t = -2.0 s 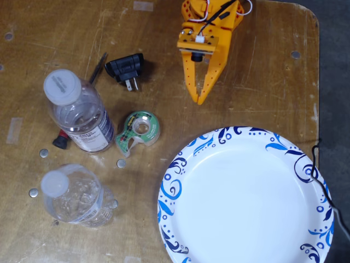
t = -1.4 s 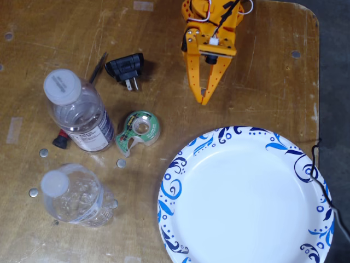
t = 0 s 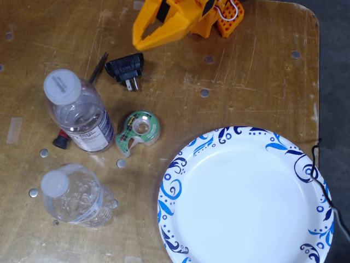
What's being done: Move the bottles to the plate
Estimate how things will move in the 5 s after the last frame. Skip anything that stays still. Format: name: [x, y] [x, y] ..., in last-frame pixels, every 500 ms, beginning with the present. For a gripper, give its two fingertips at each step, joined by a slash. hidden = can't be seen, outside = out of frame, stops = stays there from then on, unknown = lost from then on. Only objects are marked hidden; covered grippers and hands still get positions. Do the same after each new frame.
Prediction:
vitamin water bottle: [80, 112] [80, 112] [80, 112] [80, 112] [80, 112] [80, 112] [80, 112] [79, 110] [75, 100] [88, 85] [198, 91]
gripper: [134, 38]/[134, 38] [113, 32]/[93, 25] [78, 74]/[58, 61] [73, 101]/[53, 87] [77, 110]/[55, 97] [76, 110]/[53, 96] [61, 108]/[42, 93] [62, 110]/[47, 98] [54, 102]/[42, 93] [59, 56]/[40, 50] [221, 58]/[188, 66]

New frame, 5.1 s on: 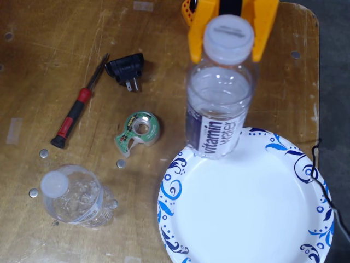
vitamin water bottle: [220, 92] [246, 123] [259, 144] [275, 160] [274, 165] [272, 162] [271, 160] [273, 160] [277, 160] stops
gripper: [248, 59]/[215, 70] [282, 108]/[253, 118] [305, 148]/[278, 156] [324, 167]/[299, 176] [309, 168]/[285, 177] [305, 164]/[281, 173] [303, 164]/[279, 172] [314, 153]/[286, 166] [338, 134]/[302, 156] [263, 103]/[221, 123] [177, 108]/[137, 109]

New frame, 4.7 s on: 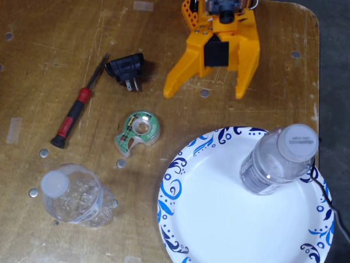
clear plastic water bottle: [77, 196] [77, 196] [77, 196] [77, 196] [77, 196] [76, 195] [75, 194] [74, 193] [139, 203] [203, 213] [224, 196]
gripper: [232, 98]/[190, 113] [156, 127]/[118, 124] [108, 180]/[74, 170] [76, 195]/[45, 182] [72, 208]/[43, 193] [67, 206]/[43, 194] [55, 200]/[45, 193] [50, 197]/[41, 191] [120, 221]/[104, 218] [261, 243]/[243, 244] [245, 211]/[229, 211]

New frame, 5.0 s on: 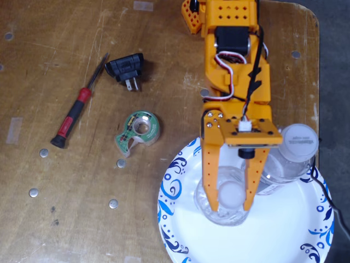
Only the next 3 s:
clear plastic water bottle: [224, 196] [196, 193] [209, 194] [207, 192] [206, 191] [212, 189] [212, 189]
gripper: [245, 211]/[229, 211] [209, 206]/[194, 206] [223, 205]/[208, 205] [221, 196]/[207, 197] [223, 197]/[186, 198] [248, 178]/[201, 187] [201, 112]/[171, 116]

